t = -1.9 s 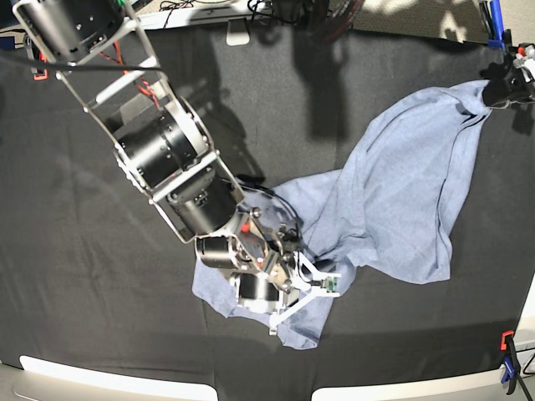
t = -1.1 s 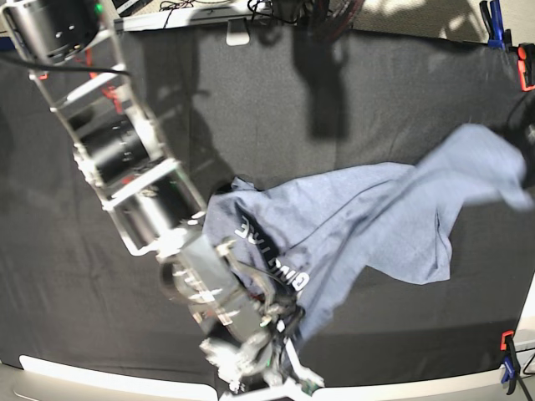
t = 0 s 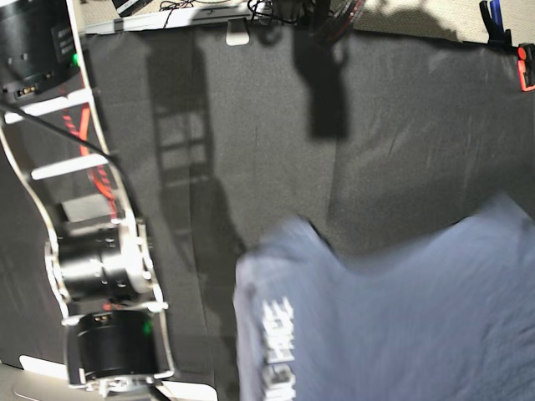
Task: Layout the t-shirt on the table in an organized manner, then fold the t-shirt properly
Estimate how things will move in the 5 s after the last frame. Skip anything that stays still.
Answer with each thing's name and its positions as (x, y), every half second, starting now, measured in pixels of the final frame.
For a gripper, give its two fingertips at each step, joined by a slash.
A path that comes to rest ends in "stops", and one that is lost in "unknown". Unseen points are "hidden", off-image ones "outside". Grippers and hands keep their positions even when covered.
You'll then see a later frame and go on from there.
blue t-shirt: (389, 326) (397, 317) (359, 248) (349, 200) (351, 181) (351, 177) (348, 176) (348, 175) (348, 175) (337, 192) (313, 214)
robot's left gripper: outside outside outside (528, 112)/(527, 112) (518, 82)/(517, 82) (533, 89)/(520, 88) (529, 121)/(514, 121) (501, 117)/(486, 115) (501, 122)/(486, 121) (503, 127)/(487, 126) (503, 127)/(488, 126)
robot's right gripper: outside outside (160, 277)/(160, 277) (147, 143)/(146, 144) (146, 94)/(145, 94) (197, 107)/(179, 118) (206, 241)/(176, 248) (218, 319)/(193, 315) (263, 275)/(238, 275) (213, 310)/(211, 310) (138, 315)/(136, 315)

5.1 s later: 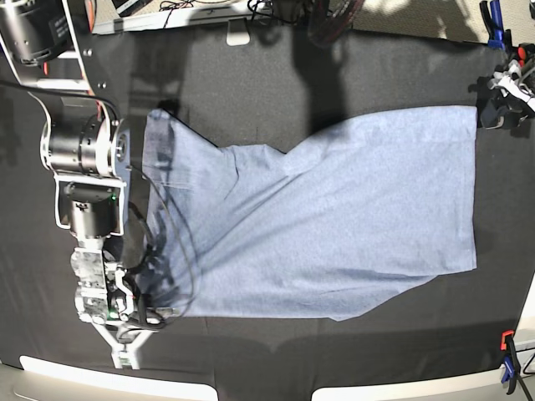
blue t-shirt: (308, 219) (308, 219) (308, 219) (308, 219) (308, 220) (308, 222) (308, 222) (310, 198) (313, 183) stops
robot's left gripper: (503, 127)/(488, 126) (504, 130)/(489, 129) (491, 139)/(477, 142) (469, 122)/(459, 124) (478, 133)/(478, 133) (480, 134)/(480, 134) (480, 134)/(480, 134) (491, 112)/(490, 112) (500, 79)/(500, 79) (503, 77)/(496, 80) (505, 80)/(499, 83)
robot's right gripper: (149, 315)/(139, 315) (181, 318)/(166, 320) (190, 214)/(173, 222) (192, 176)/(175, 185) (142, 143)/(125, 149) (160, 114)/(147, 127) (173, 138)/(164, 152) (144, 131)/(144, 131) (114, 69)/(114, 70) (135, 73)/(122, 87) (117, 147)/(98, 151)

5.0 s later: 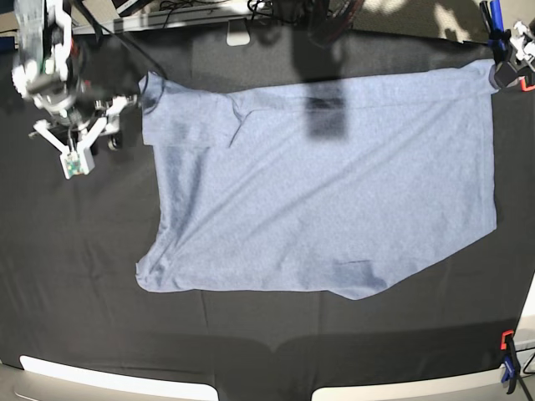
blue t-shirt: (313, 181) (314, 181) (317, 181) (313, 181) (296, 178) (293, 177) (293, 177) (292, 177) (291, 177) (277, 173) (260, 170)
robot's left gripper: (505, 80)/(499, 83) (506, 82)/(500, 85) (506, 82)/(500, 85) (506, 82)/(499, 85) (506, 82)/(500, 85) (512, 87)/(505, 90) (507, 203)/(495, 204) (486, 247)/(474, 251) (458, 228)/(457, 229) (427, 175)/(427, 175) (383, 115)/(381, 113)
robot's right gripper: (117, 147)/(98, 151) (159, 196)/(141, 195) (188, 210)/(171, 208) (157, 199)/(156, 199) (88, 170)/(86, 170) (77, 176)/(62, 175) (118, 204)/(103, 204) (130, 174)/(116, 175) stops

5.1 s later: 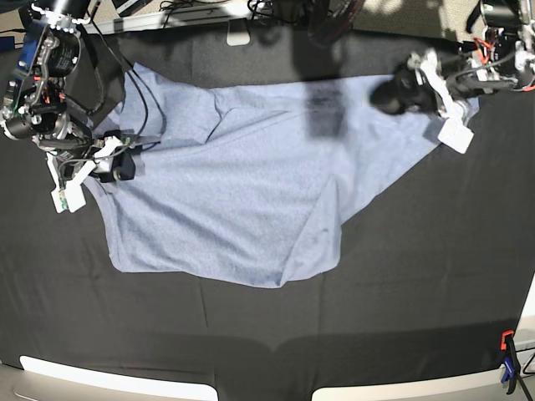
blue t-shirt: (257, 170) (257, 170) (257, 170) (260, 170) (265, 171) (274, 173) (300, 181) (305, 182) stops
robot's left gripper: (383, 105)/(373, 98) (403, 164)/(387, 155) (400, 144)/(382, 136) (392, 131)/(378, 127) (385, 135)/(384, 135) (458, 226)/(456, 226) (516, 279)/(515, 279) (504, 300)/(503, 300) (504, 296)/(485, 297) (422, 247)/(400, 243) (431, 203)/(408, 200)
robot's right gripper: (130, 175)/(116, 176) (130, 175)/(116, 176) (130, 175)/(116, 176) (131, 175)/(116, 176) (130, 175)/(116, 176) (131, 175)/(117, 177) (131, 175)/(117, 177) (132, 175)/(118, 177) (130, 211)/(108, 213) (153, 282)/(132, 283) (152, 270)/(131, 272)

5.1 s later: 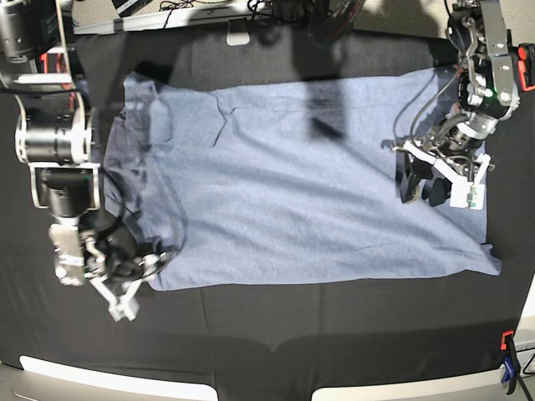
blue t-shirt: (305, 182) (305, 182) (311, 178) (321, 173) (322, 173) (322, 173) (308, 183) (290, 195) (279, 205) (276, 208) (274, 208)
robot's right gripper: (158, 262)/(137, 264) (153, 260)/(151, 261) (171, 229)/(169, 230) (232, 140)/(231, 142) (199, 229)/(171, 240) (243, 276)/(218, 279) (233, 263)/(209, 267) (211, 274)/(209, 274) (155, 385)/(154, 386) outside outside

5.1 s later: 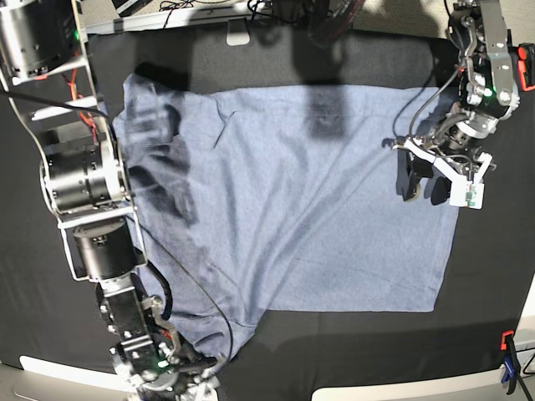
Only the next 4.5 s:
blue t-shirt: (274, 208) (274, 208) (274, 208) (274, 208) (275, 208) (277, 208) (278, 207) (277, 199) (275, 184) (273, 172)
robot's left gripper: (432, 202)/(409, 199) (446, 198)/(423, 196) (447, 175)/(425, 173) (448, 176)/(426, 173) (448, 175)/(426, 173) (478, 145)/(457, 145) (490, 111)/(473, 114) (460, 102)/(459, 102) (473, 80)/(472, 80) (489, 78)/(474, 79)
robot's right gripper: (198, 391)/outside (160, 327)/(136, 338) (172, 162)/(147, 182) (144, 82)/(129, 101) (152, 84)/(141, 103) (119, 111)/(119, 112) (116, 112)/(115, 113) (113, 113)/(113, 114) (99, 76)/(99, 77) (105, 45)/(96, 58)

